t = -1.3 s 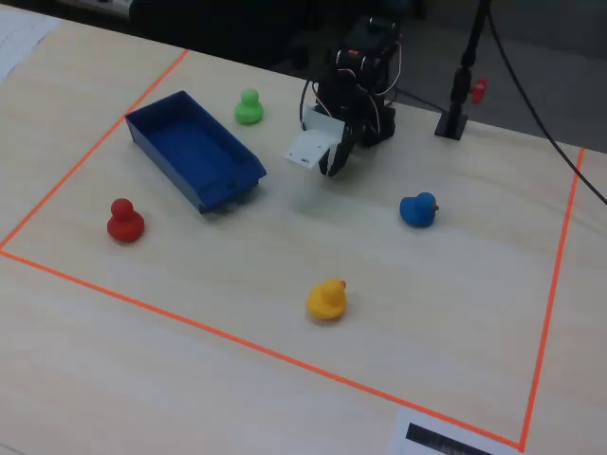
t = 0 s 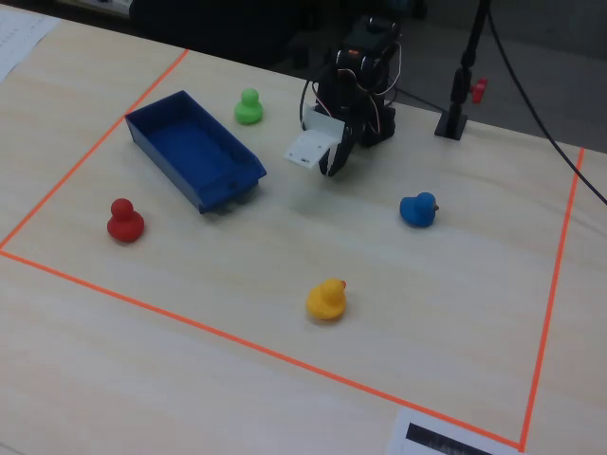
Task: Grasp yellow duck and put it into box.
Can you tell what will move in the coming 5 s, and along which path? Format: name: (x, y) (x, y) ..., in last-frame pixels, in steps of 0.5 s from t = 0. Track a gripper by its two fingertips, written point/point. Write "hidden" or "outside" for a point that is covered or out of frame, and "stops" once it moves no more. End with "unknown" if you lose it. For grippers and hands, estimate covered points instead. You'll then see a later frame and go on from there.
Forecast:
yellow rubber duck: (326, 300) (326, 300) (326, 300) (326, 300) (326, 300) (326, 300) (326, 300) (326, 300) (326, 300) (325, 298) (302, 263)
gripper: (327, 177)/(327, 177) (327, 177)/(327, 177) (327, 177)/(327, 177) (327, 177)/(327, 177) (328, 178)/(328, 178) (323, 163)/(347, 170) (329, 203)/(366, 213) (329, 265)/(363, 280) (326, 284)/(361, 300) (314, 296)/(338, 309) (309, 294)/(312, 296)

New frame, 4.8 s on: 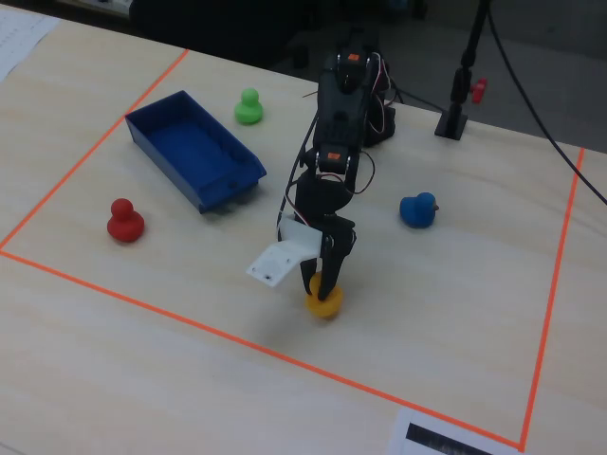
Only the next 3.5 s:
yellow rubber duck: (323, 297) (269, 211) (211, 158) (166, 132) (179, 134) (186, 147) stops
gripper: (312, 298)/(315, 300) (281, 242)/(283, 244) (161, 130)/(162, 131) (160, 127)/(160, 129) (171, 129)/(172, 131) (182, 134)/(184, 152) (245, 137)/(245, 138) (322, 183)/(322, 183)

